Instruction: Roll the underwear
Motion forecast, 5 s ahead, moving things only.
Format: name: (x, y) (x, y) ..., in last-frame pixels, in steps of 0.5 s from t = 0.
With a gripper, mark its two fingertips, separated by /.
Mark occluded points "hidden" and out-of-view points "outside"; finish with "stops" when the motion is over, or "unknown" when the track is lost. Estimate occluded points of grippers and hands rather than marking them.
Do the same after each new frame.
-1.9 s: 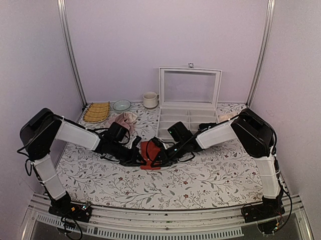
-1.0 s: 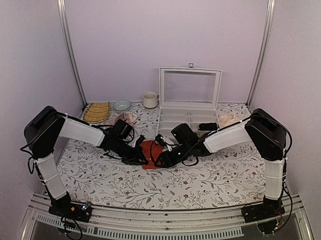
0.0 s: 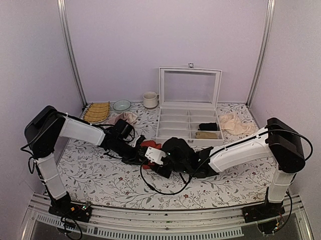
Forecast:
red underwear: (152, 155) (152, 155) (152, 155) (152, 155) (152, 155) (152, 155) (151, 159) (149, 160) stops
robot's left gripper: (147, 164)/(147, 164) (147, 164)/(147, 164) (147, 164)/(147, 164) (147, 164)/(147, 164) (147, 164)/(147, 164) (146, 164)/(147, 164) (136, 158)/(142, 156) (132, 157)/(137, 154) (131, 160)/(137, 158) (137, 166)/(143, 164) (141, 167)/(141, 167)
robot's right gripper: (149, 165)/(154, 155) (149, 169)/(153, 160) (153, 171)/(157, 161) (153, 168)/(156, 161) (154, 165)/(155, 162) (153, 165)/(154, 164) (150, 170)/(151, 169) stops

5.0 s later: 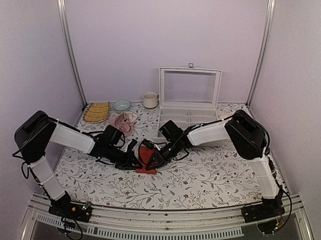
red underwear: (147, 160) (148, 160) (149, 160) (151, 159) (152, 159) (152, 159) (153, 159) (155, 159) stops
robot's left gripper: (140, 168)/(141, 167) (142, 167)/(142, 167) (144, 166)/(144, 166) (145, 166)/(145, 166) (145, 166)/(145, 166) (141, 165)/(148, 163) (133, 160)/(141, 157) (131, 162)/(140, 159) (134, 161)/(142, 158) (141, 165)/(149, 162) (145, 164)/(150, 163)
robot's right gripper: (148, 170)/(148, 170) (147, 170)/(150, 169) (149, 170)/(153, 166) (151, 173)/(154, 167) (152, 170)/(153, 169) (152, 170)/(153, 169) (154, 168)/(154, 168) (157, 167)/(157, 167) stops

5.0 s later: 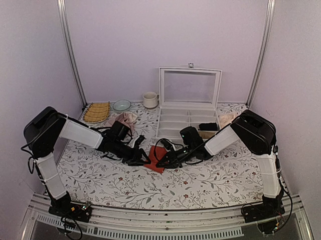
robot's right gripper: (158, 167)/(158, 168) (158, 167)/(158, 168) (157, 166)/(160, 167) (158, 166)/(163, 165) (156, 168)/(162, 164) (152, 170)/(158, 164) (153, 170)/(159, 162) (153, 172)/(159, 165) (153, 172)/(160, 164) (154, 170)/(161, 163) (156, 170)/(160, 165)

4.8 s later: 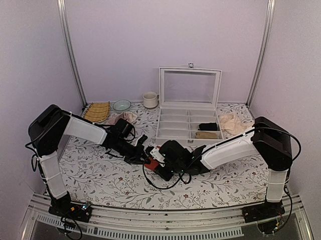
red underwear: (157, 160) (157, 160) (157, 160) (157, 161) (158, 161) (159, 162) (161, 163) (162, 165) (160, 166) (158, 166) (157, 166)
robot's left gripper: (149, 163)/(149, 163) (149, 163)/(149, 163) (149, 163)/(149, 163) (143, 159)/(147, 157) (141, 154)/(145, 152) (141, 154)/(145, 152) (141, 155)/(145, 152) (140, 156)/(146, 153) (141, 161)/(147, 157) (141, 162)/(146, 159) (144, 170)/(150, 167)
robot's right gripper: (155, 170)/(161, 164) (156, 169)/(159, 166) (156, 168)/(157, 167) (157, 168)/(158, 167) (159, 169)/(159, 168) (160, 170)/(161, 170) (163, 171)/(164, 171) (165, 169)/(165, 170) (162, 171)/(163, 172) (161, 172)/(162, 172) (160, 172)/(161, 173)

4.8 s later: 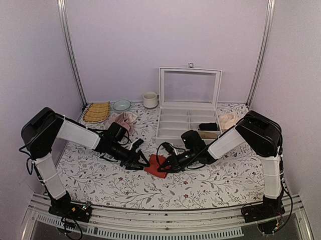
robot's left gripper: (143, 168)/(149, 165) (147, 168)/(152, 166) (149, 167)/(149, 167) stops
robot's right gripper: (160, 172)/(161, 173) (159, 173)/(160, 173) (159, 173)/(160, 174) (156, 172)/(161, 172) (158, 173)/(164, 170) (158, 175)/(165, 168) (157, 176)/(163, 168) (156, 176)/(162, 167) (155, 177)/(161, 168) (155, 177)/(160, 170) (157, 174)/(158, 171)

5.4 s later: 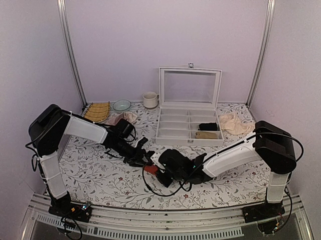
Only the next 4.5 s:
red underwear: (155, 167) (155, 168) (154, 169) (154, 171) (155, 172) (154, 172) (152, 173) stops
robot's left gripper: (146, 166)/(151, 164) (149, 156)/(153, 153) (147, 155)/(152, 153) (145, 159)/(150, 157) (142, 155)/(147, 152) (138, 158)/(144, 155) (136, 172)/(143, 169) (138, 172)/(145, 169) (142, 174)/(148, 171) (144, 174)/(147, 173)
robot's right gripper: (156, 174)/(158, 172) (156, 175)/(158, 173) (156, 176)/(157, 175) (156, 177)/(158, 176) (158, 178)/(159, 177) (158, 178)/(159, 178) stops

